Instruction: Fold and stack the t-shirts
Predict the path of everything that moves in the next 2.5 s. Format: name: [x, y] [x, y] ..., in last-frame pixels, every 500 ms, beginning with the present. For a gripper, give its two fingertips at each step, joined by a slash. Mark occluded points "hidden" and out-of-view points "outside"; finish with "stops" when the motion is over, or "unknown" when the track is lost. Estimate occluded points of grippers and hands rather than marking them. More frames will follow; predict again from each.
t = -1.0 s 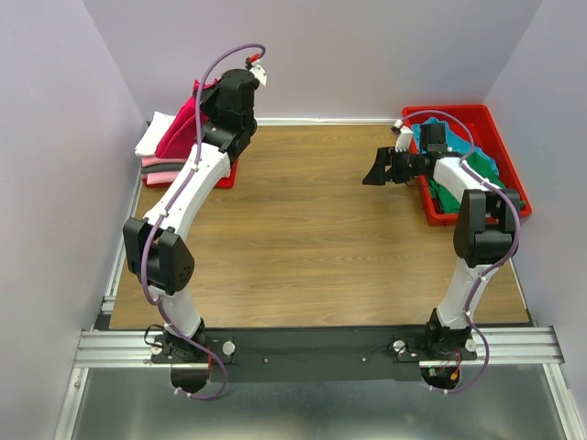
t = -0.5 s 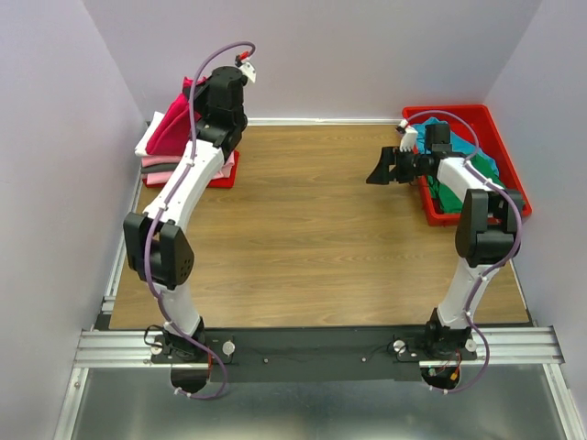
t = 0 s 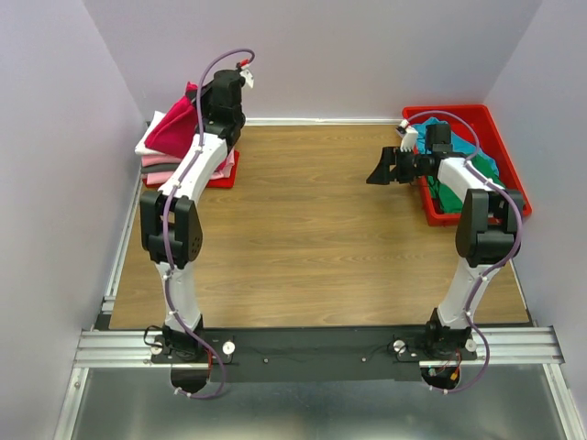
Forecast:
robot's left gripper: [188, 96]/[188, 96] [181, 95]/[181, 95] [145, 85]/[170, 92] [121, 47]/[160, 46] [163, 165]/[198, 167] [173, 180]/[206, 183]
robot's right gripper: [368, 181]/[384, 179] [368, 181]/[384, 180] [368, 181]/[384, 180] [372, 180]/[388, 176] [424, 150]/[458, 146] [453, 163]/[489, 170]

